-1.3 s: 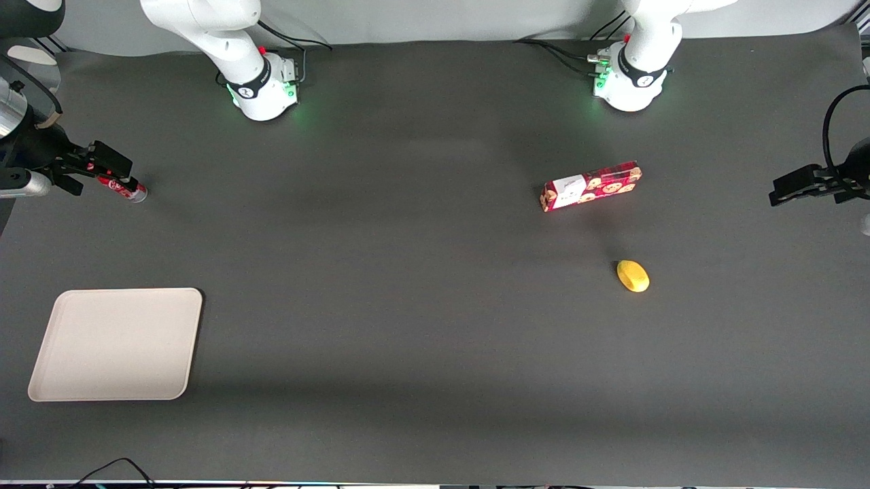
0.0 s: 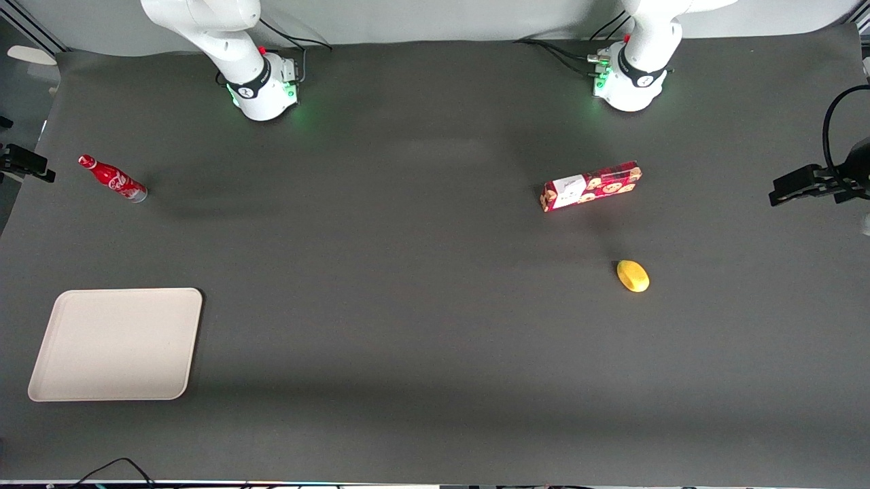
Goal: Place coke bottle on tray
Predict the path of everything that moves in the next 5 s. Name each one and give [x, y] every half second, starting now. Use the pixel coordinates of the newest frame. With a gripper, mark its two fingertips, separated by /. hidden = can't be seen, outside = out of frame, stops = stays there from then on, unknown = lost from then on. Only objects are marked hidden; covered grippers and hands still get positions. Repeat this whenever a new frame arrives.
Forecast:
red coke bottle: [116, 179] [116, 179] [116, 179] [116, 179] [116, 179] [116, 178] [108, 183] [66, 214] [25, 244] [7, 275] [23, 306]
gripper: [7, 179]/[54, 179] [31, 177]/[71, 176] [58, 173]/[94, 172] [72, 166]/[105, 166] [79, 167]/[109, 168] [90, 169]/[102, 169] [81, 161]/[92, 161] outside outside outside outside

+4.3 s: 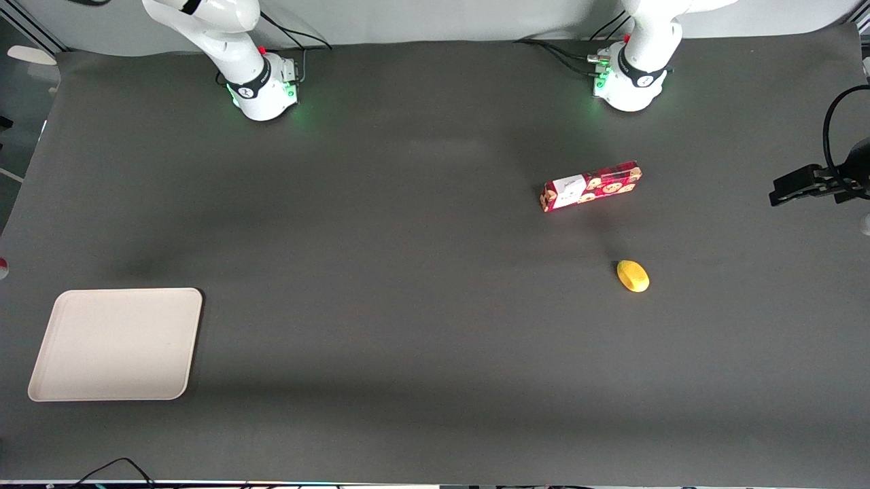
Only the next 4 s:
red coke bottle: [0, 262] [17, 294] [33, 325] [42, 343] stops
gripper: outside outside outside/[12, 336] [5, 335]/[20, 334] outside/[28, 335] outside/[0, 343] [8, 294]/[59, 292] [58, 214]/[107, 212] [71, 165]/[120, 162]

